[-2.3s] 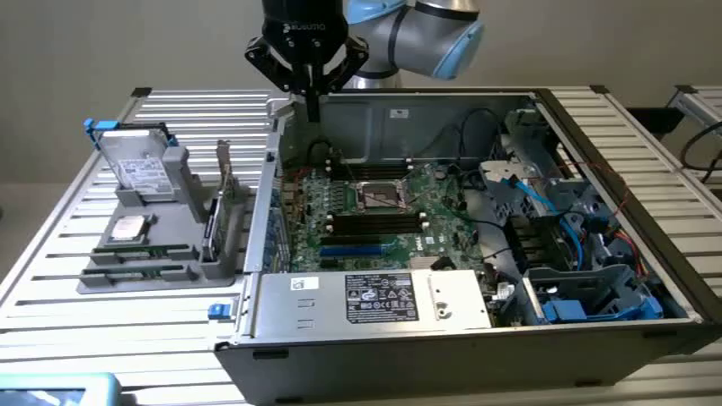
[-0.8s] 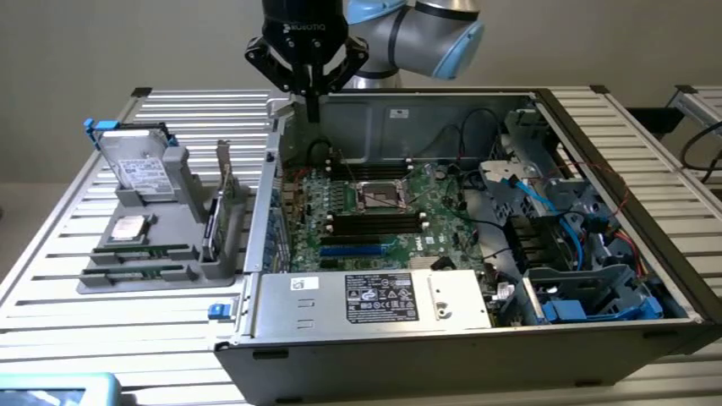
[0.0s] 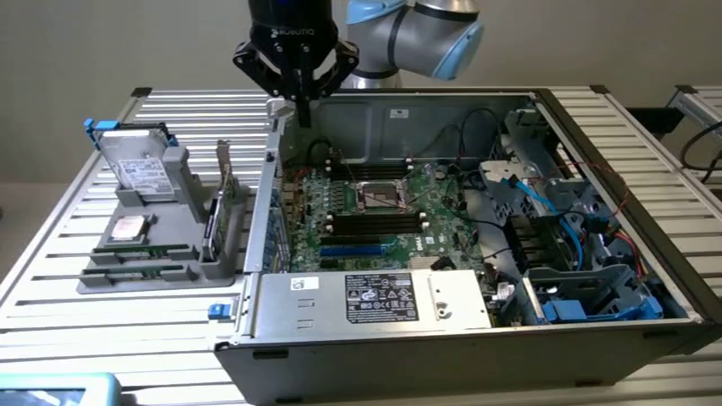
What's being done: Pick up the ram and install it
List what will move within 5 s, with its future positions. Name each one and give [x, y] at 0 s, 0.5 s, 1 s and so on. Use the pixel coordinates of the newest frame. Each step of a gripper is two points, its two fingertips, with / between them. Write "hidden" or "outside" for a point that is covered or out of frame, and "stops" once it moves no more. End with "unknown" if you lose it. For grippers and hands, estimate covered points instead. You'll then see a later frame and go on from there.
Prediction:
gripper: [304, 123]/[304, 123] [295, 125]/[295, 125] [283, 126]/[283, 126] [268, 128]/[267, 128] [254, 131]/[253, 131] [243, 136]/[242, 136] [233, 141]/[232, 141] [224, 147]/[223, 147] [216, 152]/[215, 152] [206, 159]/[205, 159] [192, 167]/[191, 167]

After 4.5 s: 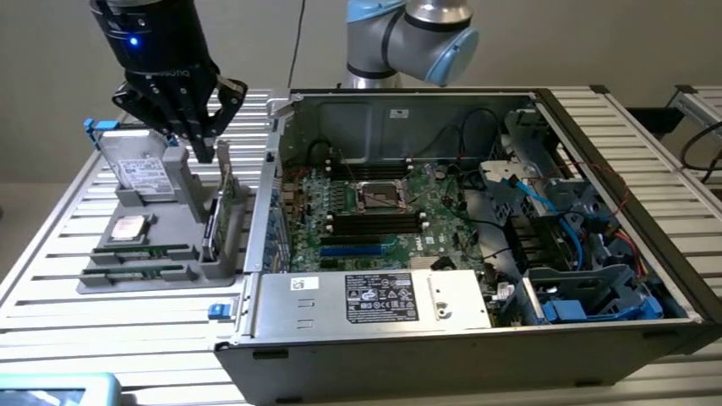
gripper: [206, 159]/[205, 159] [192, 167]/[191, 167] [179, 174]/[179, 174] [167, 183]/[167, 183] [156, 190]/[156, 190] [144, 193]/[143, 193] [137, 195]/[136, 195] [129, 195]/[128, 195] [124, 195]/[123, 195] stops

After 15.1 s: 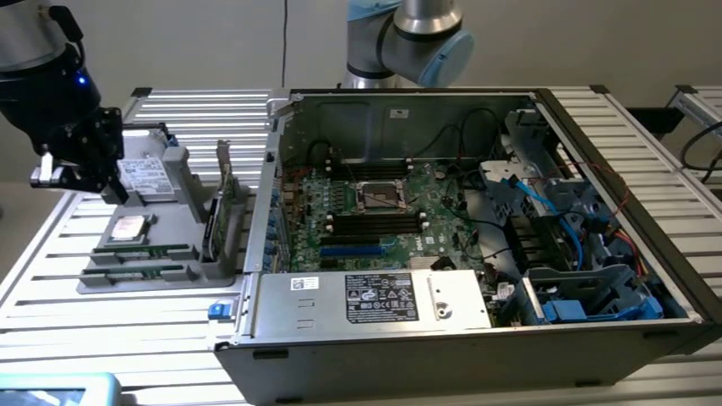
gripper: [118, 201]/[118, 202] [118, 201]/[118, 202] [120, 198]/[115, 206] [120, 198]/[110, 215] [122, 203]/[113, 220] [123, 211]/[114, 228] [125, 218]/[117, 235] [127, 223]/[120, 239] [130, 228]/[123, 245] [132, 234]/[125, 251] [137, 239]/[131, 256]

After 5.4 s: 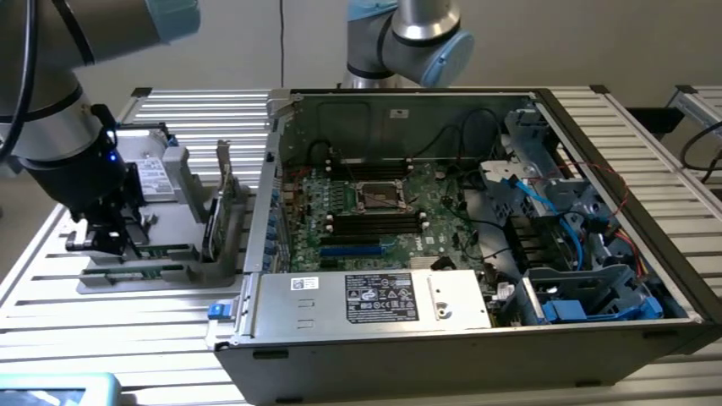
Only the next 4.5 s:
gripper: [140, 242]/[133, 259] [142, 246]/[136, 263] [145, 250]/[139, 267] [147, 254]/[141, 271] [148, 258]/[142, 274] [148, 259]/[142, 276] [149, 261]/[143, 278] [150, 263]/[144, 279] [148, 269]/[146, 274] [143, 267]/[142, 269]

